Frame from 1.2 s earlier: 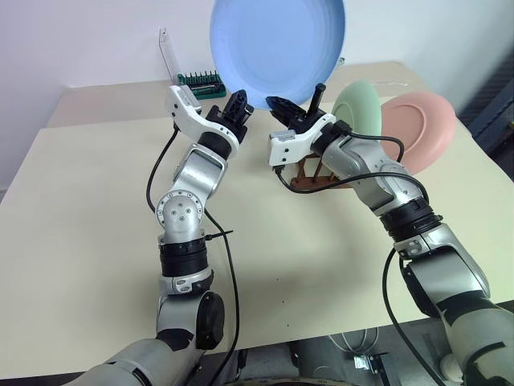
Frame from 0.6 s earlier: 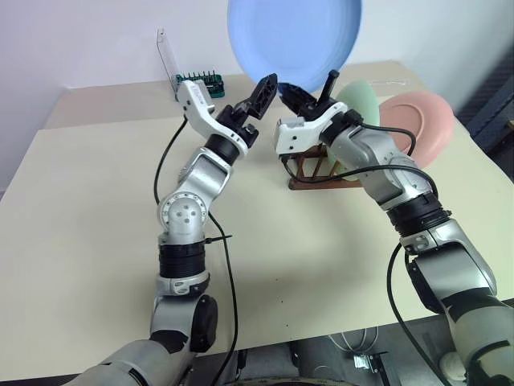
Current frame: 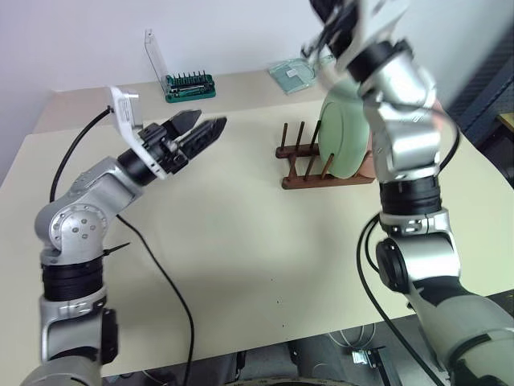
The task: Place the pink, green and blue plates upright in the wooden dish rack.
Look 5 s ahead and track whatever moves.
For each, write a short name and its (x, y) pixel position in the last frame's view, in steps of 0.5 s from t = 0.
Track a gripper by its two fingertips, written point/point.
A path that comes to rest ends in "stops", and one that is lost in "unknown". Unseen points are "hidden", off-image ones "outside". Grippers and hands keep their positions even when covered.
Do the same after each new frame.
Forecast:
blue plate: hidden (333, 13) (328, 68) (322, 98) (313, 124) (308, 130) stops
green plate: (345, 127) (345, 127) (345, 127) (353, 130) (363, 134) stops
left gripper: (202, 111)/(226, 118) (194, 117)/(214, 146) (204, 121)/(222, 158) (200, 115)/(220, 152) (200, 114)/(220, 152) (201, 113)/(221, 150) (206, 110)/(226, 147) (208, 98)/(229, 133) (205, 94)/(226, 129) stops
right gripper: outside (360, 0)/(365, 0) (343, 49)/(353, 49) (332, 77)/(342, 77) (318, 99)/(328, 99) (332, 64)/(350, 62) (441, 78)/(451, 72) (413, 122)/(418, 119) (421, 112)/(425, 108) (434, 98)/(438, 93) (409, 119)/(414, 116)

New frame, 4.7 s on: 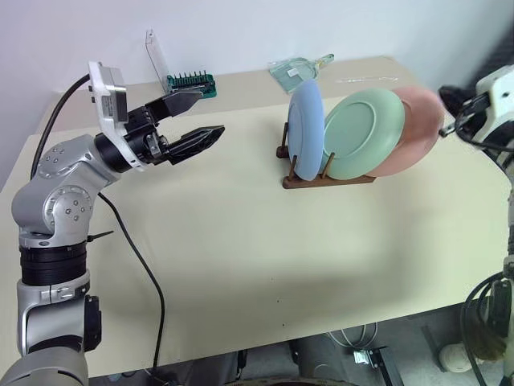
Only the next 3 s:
green plate: (365, 134) (358, 132) (348, 128) (348, 128) (348, 128) (346, 128) (343, 127)
pink plate: (402, 132) (402, 132) (402, 132) (402, 132) (396, 130) (385, 126) (382, 125)
left gripper: (203, 93)/(225, 127) (203, 93)/(224, 126) (203, 93)/(224, 126) (203, 93)/(224, 126) (203, 93)/(224, 127) (209, 111)/(228, 146) (218, 138)/(232, 175)
right gripper: (439, 92)/(443, 87) (395, 116)/(399, 113) (408, 91)/(413, 86) (443, 87)/(447, 83) (415, 119)/(420, 116) (430, 62)/(435, 58) (453, 3)/(459, 0)

